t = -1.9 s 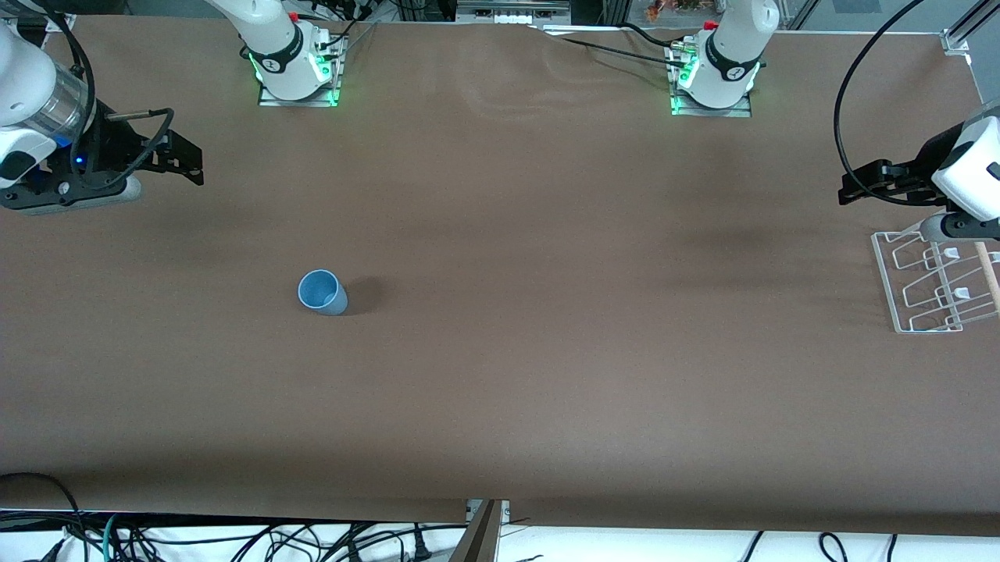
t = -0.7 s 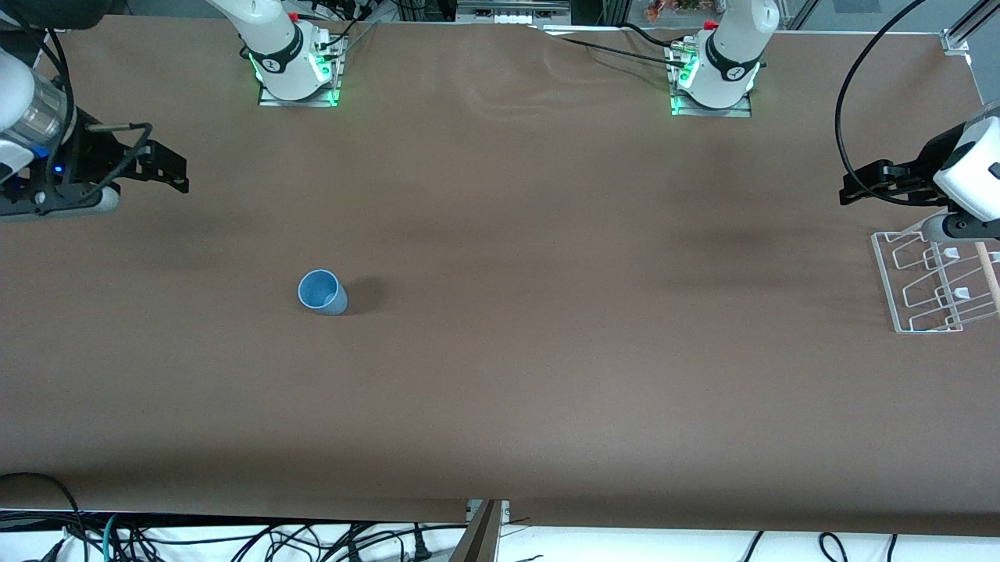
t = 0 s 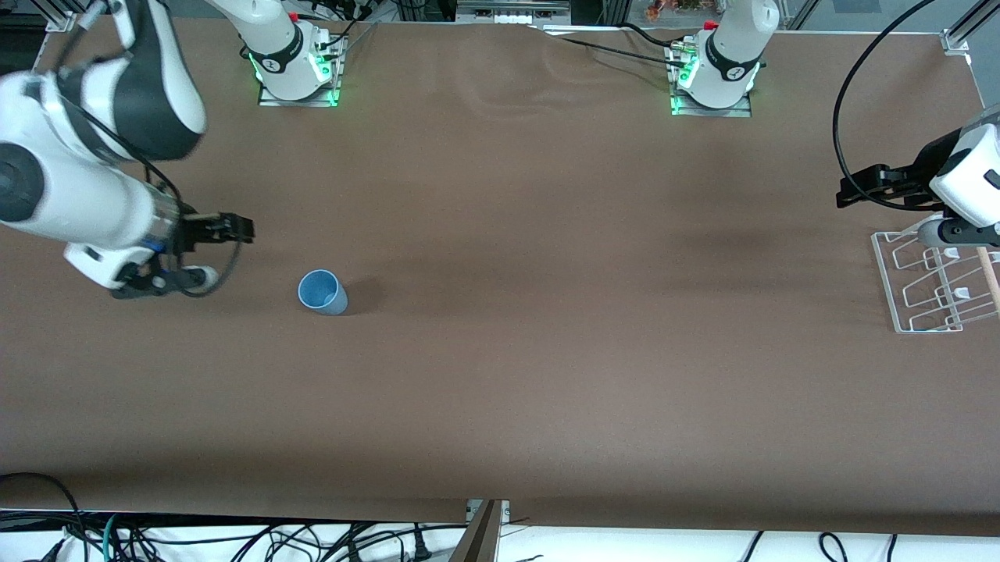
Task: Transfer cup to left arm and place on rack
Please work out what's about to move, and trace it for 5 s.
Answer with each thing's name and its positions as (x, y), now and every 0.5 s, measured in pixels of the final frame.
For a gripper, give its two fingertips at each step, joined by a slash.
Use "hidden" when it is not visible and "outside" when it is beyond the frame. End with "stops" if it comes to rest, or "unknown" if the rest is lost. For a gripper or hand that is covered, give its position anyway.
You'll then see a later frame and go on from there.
blue plastic cup: (323, 292) (323, 292) (323, 292) (323, 292) (367, 267) (498, 210) (599, 181) (634, 177) stops
robot's left gripper: (840, 200)/(901, 200) (840, 200)/(902, 200) (839, 200)/(899, 200) (836, 198)/(897, 199) (836, 196)/(896, 197) (807, 189)/(860, 205) (771, 191)/(800, 238) (737, 179)/(741, 236) (685, 167)/(682, 226) (668, 156)/(665, 213) (647, 154)/(645, 209)
robot's right gripper: (197, 247)/(249, 239) (256, 295)/(302, 286) (276, 302)/(318, 294) (298, 300)/(311, 297) (345, 269)/(348, 269) (472, 203)/(475, 204) (600, 165)/(602, 167) (624, 158)/(625, 161) stops

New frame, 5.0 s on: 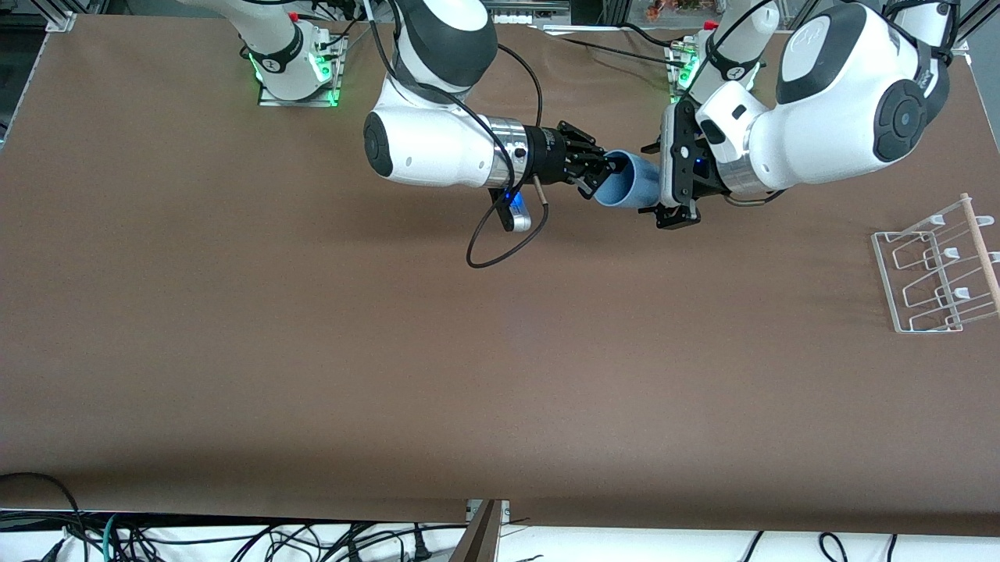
blue plastic cup: (633, 180) (633, 178) (633, 179) (725, 201) (822, 224) hidden hidden hidden (969, 267) (973, 253) (981, 232)
robot's left gripper: (645, 154)/(643, 209) (636, 167)/(637, 205) (638, 168)/(639, 206) (721, 181)/(726, 218) (845, 198)/(857, 233) (946, 212)/(964, 245) outside outside outside outside outside
robot's right gripper: (623, 161)/(624, 164) (624, 159)/(626, 161) (592, 162)/(610, 191) (440, 156)/(475, 191) (296, 184)/(347, 188) (181, 219)/(239, 208) (166, 224)/(226, 212) (152, 220)/(216, 207) stops

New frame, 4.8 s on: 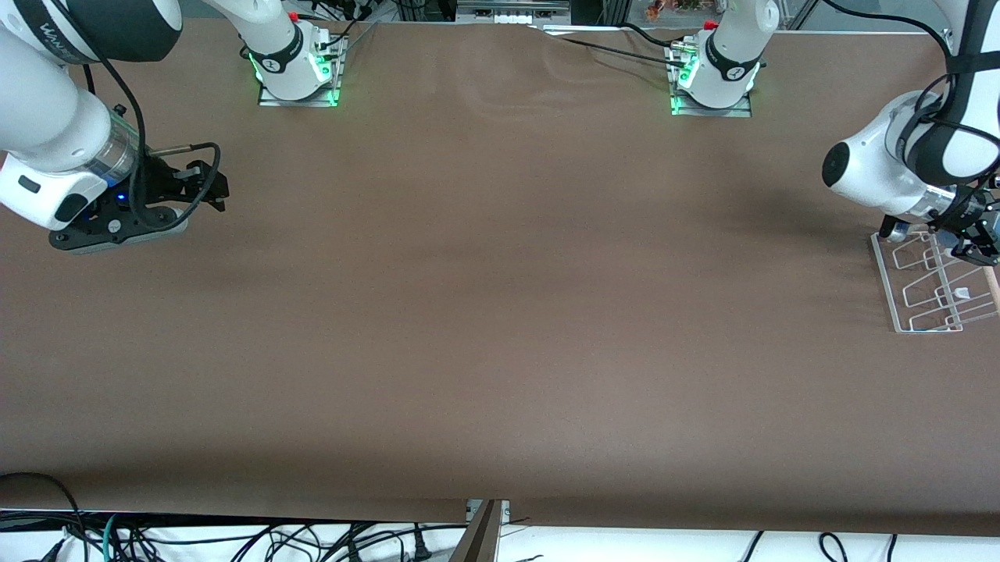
blue plastic cup: (978, 236) (986, 224) (984, 220) (979, 217) (965, 218) (937, 226) (917, 234) (917, 234) hidden hidden hidden
robot's left gripper: outside outside outside outside outside/(985, 239) (985, 209)/(966, 247) (989, 208)/(971, 250) (988, 201)/(986, 245) (982, 210)/outside (912, 224)/(954, 260) (864, 247)/(913, 280)

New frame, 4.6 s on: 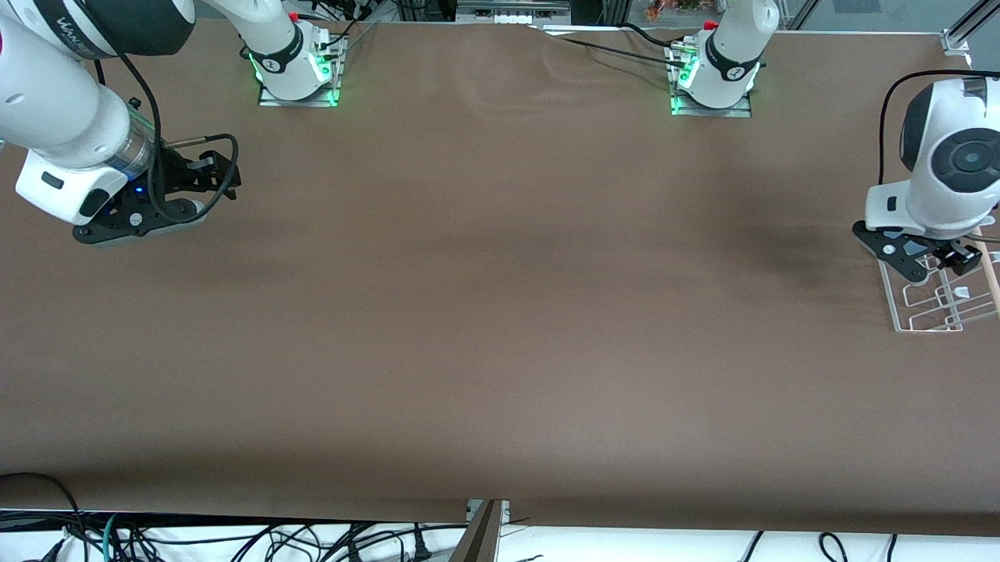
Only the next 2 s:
robot's left gripper: (898, 229)/(942, 263) (855, 247)/(905, 279) (829, 238)/(887, 258) (852, 214)/(917, 226) (863, 204)/(929, 213)

